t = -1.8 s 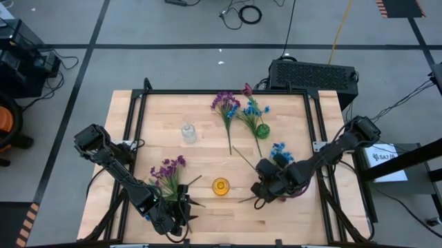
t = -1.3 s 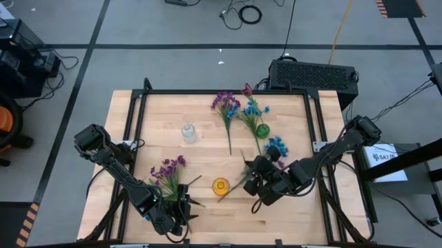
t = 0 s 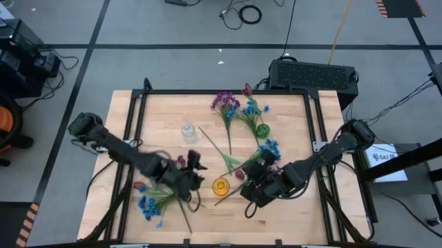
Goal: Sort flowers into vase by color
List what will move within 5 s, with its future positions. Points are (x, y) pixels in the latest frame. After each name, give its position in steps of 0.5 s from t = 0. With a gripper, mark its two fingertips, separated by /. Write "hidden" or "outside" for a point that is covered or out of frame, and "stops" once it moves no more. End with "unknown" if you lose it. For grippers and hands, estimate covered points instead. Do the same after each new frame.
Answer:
blue flower bunch: (260, 156) (260, 156) (260, 156) (260, 156) (260, 155) (260, 154) (257, 152) (257, 153) (257, 153) (257, 160) (258, 168)
robot's left gripper: (208, 168)/(204, 178) (219, 148)/(216, 157) (219, 147)/(216, 152) (221, 147)/(218, 152) (217, 152)/(217, 152) (220, 149)/(220, 149) (213, 143)/(213, 143) (215, 150)/(215, 150) stops
robot's right gripper: (243, 168)/(243, 168) (248, 171)/(248, 171) (249, 174)/(249, 174) (247, 179)/(247, 179) (246, 181)/(246, 181) (246, 181)/(246, 181) (246, 180)/(246, 180) (251, 165)/(252, 163) (248, 164)/(248, 156) (248, 162)/(248, 158) (249, 162)/(249, 161)

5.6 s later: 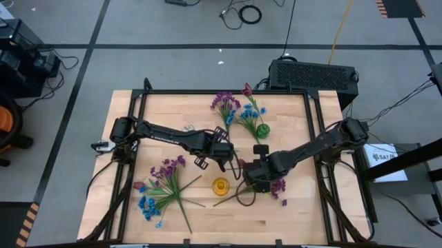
red tulip: (223, 148) (225, 145) (228, 142) (222, 134) (216, 139) (211, 148) (207, 156) (205, 157) (204, 157) (205, 157) (210, 153)
blue flower bunch: (258, 178) (264, 172) (265, 169) stops
robot's left gripper: (215, 146)/(215, 146) (218, 142)/(218, 142) (220, 140)/(220, 140) (219, 133)/(219, 133) (218, 138)/(218, 139) (210, 144)/(210, 150) (206, 146)/(206, 155) (202, 152)/(202, 160) (198, 152)/(198, 160) (195, 157)/(196, 163) (202, 155)/(202, 156)
robot's right gripper: (255, 167)/(255, 167) (256, 174)/(256, 173) (257, 170)/(257, 167) (259, 169)/(260, 166) (251, 169)/(252, 167) (250, 170)/(251, 168) (250, 172)/(251, 169) (251, 174)/(251, 172) (251, 175)/(251, 172) (250, 175)/(251, 173) (247, 177)/(247, 174)

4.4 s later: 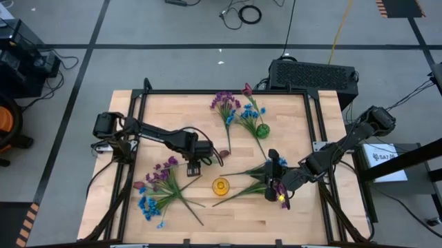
red tulip: (204, 158) (209, 154) (219, 136) (230, 133) (240, 144) (248, 148) (255, 140) (261, 132) (282, 120) (297, 111) (295, 110)
robot's left gripper: (196, 156)/(197, 164) (200, 157)/(200, 157) (214, 138)/(214, 139) (227, 140)/(227, 141) (238, 152)/(238, 153) (241, 152)/(241, 153) (240, 152)/(240, 154) (220, 139)/(219, 148) (208, 140)/(207, 149) stops
robot's right gripper: (251, 175)/(251, 173) (248, 177)/(248, 175) (244, 161)/(245, 158) (238, 151)/(239, 147) (239, 154)/(240, 144) (237, 155)/(238, 147) (237, 150)/(238, 149) (249, 136)/(249, 135) (279, 115)/(279, 115) (288, 112)/(288, 112) (288, 111)/(289, 111)

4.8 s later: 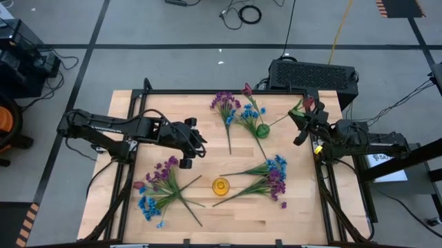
red tulip: (297, 110) (292, 109) (288, 108) (288, 110) (288, 113) (288, 114) (290, 115) stops
robot's left gripper: (207, 142)/(206, 151) (207, 142)/(206, 151) (208, 142)/(207, 150) (207, 142)/(206, 151) (205, 143)/(204, 151) (207, 145)/(207, 153) (204, 163)/(204, 171) (191, 172)/(193, 180) (190, 175)/(192, 184) (191, 179)/(193, 188) (168, 195)/(170, 203)
robot's right gripper: (288, 112)/(288, 111) (287, 112)/(287, 111) (282, 111)/(282, 111) (278, 112)/(281, 109) (278, 115)/(286, 109) (282, 121)/(290, 114) (279, 134)/(285, 127) (278, 149)/(281, 141) (279, 154)/(282, 146) (269, 172)/(270, 162) (266, 175)/(267, 165)

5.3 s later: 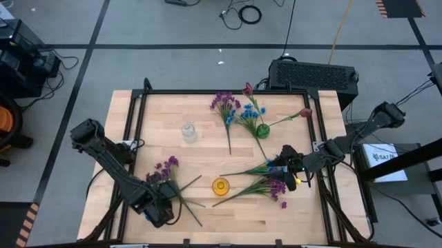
purple flower bunch: (170, 183) (170, 183) (170, 183) (170, 183) (172, 181) (176, 178) (183, 173) (187, 170) (187, 170) (187, 169) (190, 167)
robot's left gripper: (169, 193)/(171, 201) (170, 191)/(176, 197) (168, 188)/(176, 190) (169, 188)/(177, 188) (170, 187)/(178, 187) (175, 185)/(178, 185) (181, 180)/(181, 180) (181, 177)/(181, 177) (183, 177)/(192, 179) (183, 174)/(195, 176) (187, 173)/(188, 174)

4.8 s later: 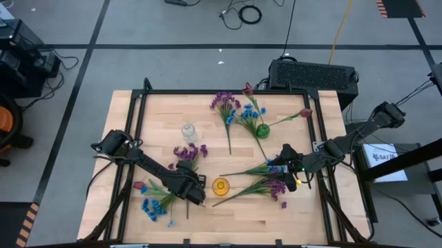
purple flower bunch: (188, 169) (194, 164) (200, 158) (208, 152) (221, 145) (238, 169) (241, 177) (245, 178) (245, 181) (237, 183) (228, 180)
robot's left gripper: (185, 174)/(192, 175) (185, 172)/(187, 173) (188, 169)/(189, 170) (204, 161)/(205, 162) (219, 153)/(220, 155) (236, 171)/(237, 174) (238, 178)/(238, 181) (240, 179)/(240, 181) (242, 181)/(242, 184) (239, 178)/(239, 188) (233, 176)/(232, 189)
robot's right gripper: (267, 176)/(267, 166) (267, 176)/(267, 166) (264, 178)/(265, 167) (258, 180)/(255, 167) (238, 183)/(236, 169) (226, 194)/(225, 179) (227, 194)/(225, 186) (227, 194)/(226, 186) (225, 188)/(225, 187) (229, 184)/(229, 183) (230, 183)/(230, 183)

